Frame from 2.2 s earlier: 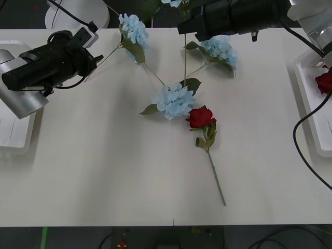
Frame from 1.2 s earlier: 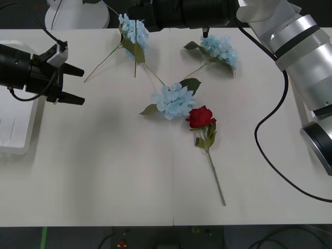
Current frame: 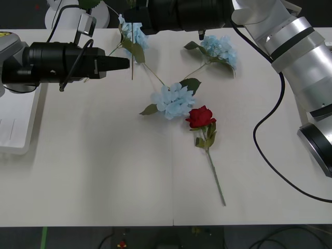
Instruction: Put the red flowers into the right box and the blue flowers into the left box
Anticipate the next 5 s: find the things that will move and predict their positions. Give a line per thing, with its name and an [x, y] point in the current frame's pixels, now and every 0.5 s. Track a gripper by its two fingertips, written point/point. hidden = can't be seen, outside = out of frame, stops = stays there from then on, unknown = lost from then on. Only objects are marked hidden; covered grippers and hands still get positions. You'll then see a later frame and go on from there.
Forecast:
blue hydrangea flower: [127, 15] [127, 15] [126, 15] [121, 14] [78, 15] [26, 31] [5, 63] [18, 75] [20, 78] stops
robot's left gripper: [127, 63]/[129, 63] [138, 61]/[138, 61] [143, 58]/[143, 58] [142, 55]/[142, 55] [90, 60]/[90, 60] outside outside outside [40, 88]/[25, 66] [68, 69]/[69, 38] [120, 53]/[139, 30]
robot's right gripper: [125, 14]/[125, 13] [122, 15]/[122, 15] [122, 15]/[122, 15] [113, 14]/[130, 7] [119, 36]/[136, 29] [175, 95]/[201, 90] [208, 124]/[236, 115] [204, 144]/[230, 135] [196, 148]/[220, 140] [196, 153]/[218, 143] [193, 155]/[216, 145]

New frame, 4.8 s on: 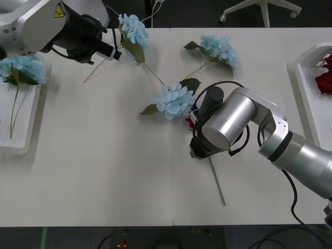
red rose: [205, 134] [205, 134] [205, 134] [205, 133] [205, 130] [233, 108] [297, 68] [330, 51] hidden hidden hidden
blue hydrangea flower: [172, 98] [172, 98] [172, 98] [172, 98] [172, 96] [176, 93] [181, 90] [184, 92] [193, 95] [143, 95] [65, 110]
robot's left gripper: [94, 59]/[106, 32] [137, 65]/[159, 48] [134, 85]/[157, 70] [140, 88]/[162, 72] [138, 75]/[145, 48] [157, 87]/[150, 64] [175, 87]/[165, 66] [198, 105]/[189, 90] [193, 98]/[193, 98] [122, 87]/[121, 87] [55, 104]/[55, 104]
robot's right gripper: [193, 154]/[216, 144] [193, 154]/[215, 145] [192, 152]/[212, 144] [197, 151]/[210, 146] [203, 148]/[203, 148] [233, 120]/[233, 120] [320, 83]/[320, 83] outside outside outside outside

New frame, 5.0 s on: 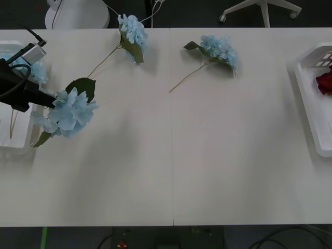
blue hydrangea flower: [65, 110] [96, 126] [96, 126] [96, 126] [96, 126] [97, 128] [97, 125] [106, 97] [61, 55] hidden hidden
robot's left gripper: [55, 104]/[55, 104] [68, 108]/[60, 98] [34, 98]/[31, 67] [27, 102]/[37, 73] [60, 113]/[73, 89] [74, 128]/[87, 106] [82, 116]/[84, 113] [87, 95]/[88, 95] [59, 77]/[59, 77] outside outside
robot's right gripper: outside [281, 50]/[303, 66] [223, 38]/[240, 61] [202, 47]/[218, 68] [196, 62]/[214, 79] [187, 68]/[206, 84] [175, 75]/[195, 90] [170, 80]/[191, 94] [169, 81]/[190, 95] [197, 73]/[222, 76] [231, 67]/[253, 57]

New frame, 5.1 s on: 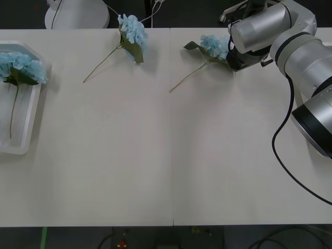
robot's left gripper: outside outside outside [52, 90]/[49, 62] [71, 100]/[73, 68] [73, 108]/[76, 76] stops
robot's right gripper: [232, 66]/[253, 57] [224, 67]/[243, 57] [225, 66]/[237, 60] [226, 67]/[235, 63] [231, 67]/[231, 67] [228, 90]/[231, 88] [228, 80]/[245, 61] [228, 78]/[242, 65] [223, 77]/[233, 67] [227, 72]/[227, 72] [227, 79]/[227, 79]

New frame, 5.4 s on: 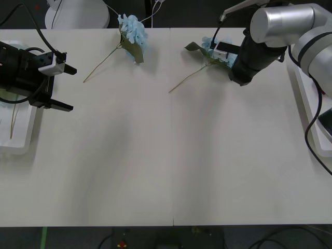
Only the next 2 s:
robot's right gripper: [236, 75]/[236, 75] [265, 82]/[265, 82] [260, 89]/[260, 89] [256, 88]/[257, 72] [261, 93]/[260, 67]

